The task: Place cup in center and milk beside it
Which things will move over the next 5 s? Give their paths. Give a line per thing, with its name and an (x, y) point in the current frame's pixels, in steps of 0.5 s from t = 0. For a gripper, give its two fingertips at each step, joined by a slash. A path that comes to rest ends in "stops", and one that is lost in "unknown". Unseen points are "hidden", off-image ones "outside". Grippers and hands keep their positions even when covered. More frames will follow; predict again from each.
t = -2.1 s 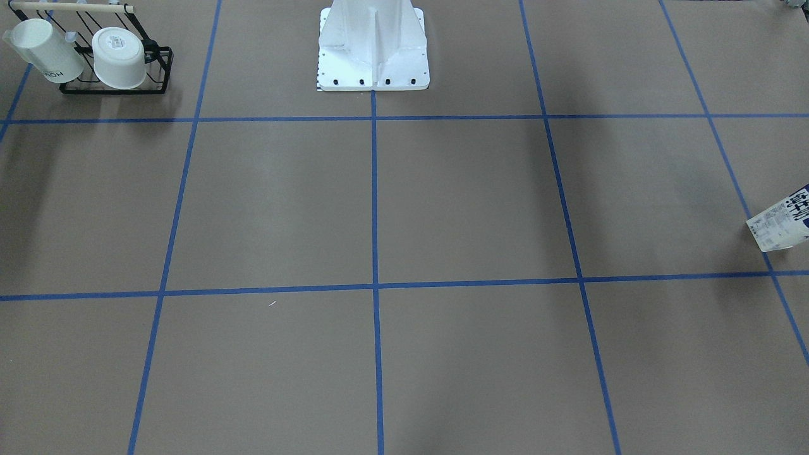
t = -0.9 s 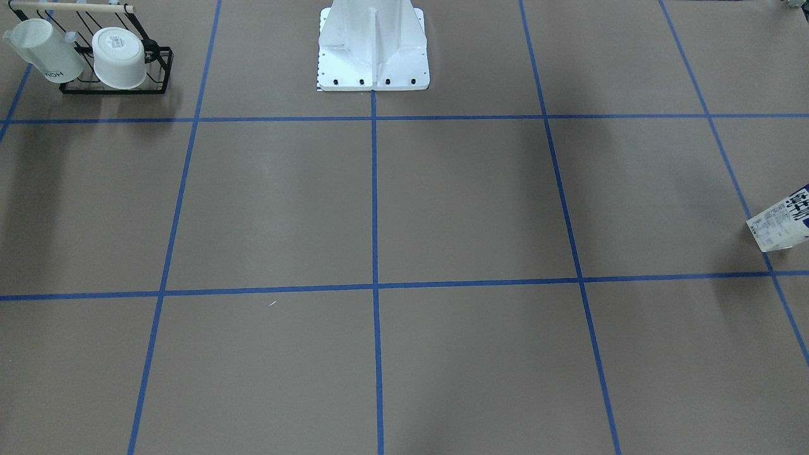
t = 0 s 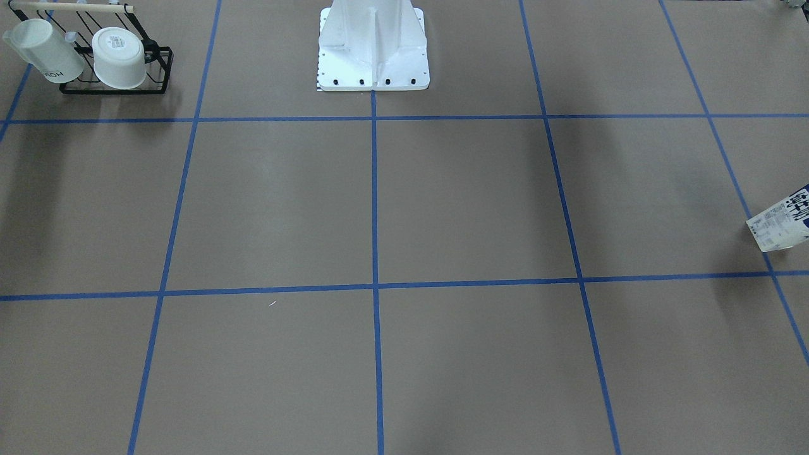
white mug: hidden hidden hidden hidden hidden (68, 236) (158, 221) (290, 198) (359, 190) (378, 189) (382, 190)
left gripper: outside outside outside outside outside (66, 220)/(80, 219) (162, 206)/(175, 207) (303, 187)/(314, 190) (376, 182)/(384, 184) (343, 209)/(371, 209) (280, 246)/(335, 242)

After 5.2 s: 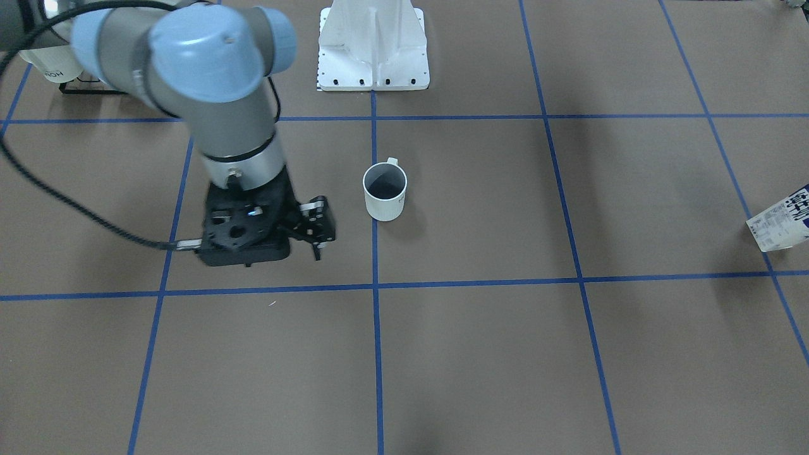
blue and white milk carton: (786, 220) (786, 220) (786, 220) (786, 220) (786, 220) (786, 220) (786, 219) (785, 218) (765, 203) (744, 187) (613, 181)
right gripper: outside outside outside outside outside outside outside outside outside (765, 164)/(791, 155) (623, 161)/(651, 152)

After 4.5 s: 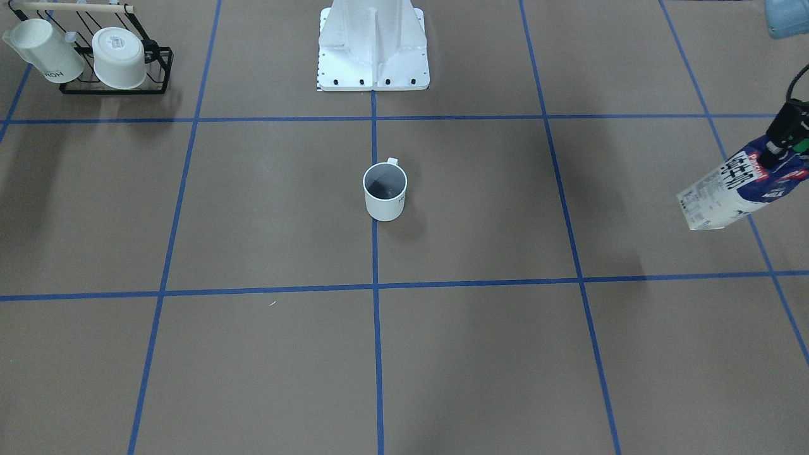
blue and white milk carton: (742, 186) (602, 181) (463, 176) (435, 175) (429, 174) stops
right gripper: (765, 164)/(791, 155) (611, 161)/(639, 152) (458, 158)/(489, 148) (424, 156)/(454, 147) (483, 166)/(526, 161) (555, 177)/(612, 177) (693, 177)/(760, 183) outside outside outside outside

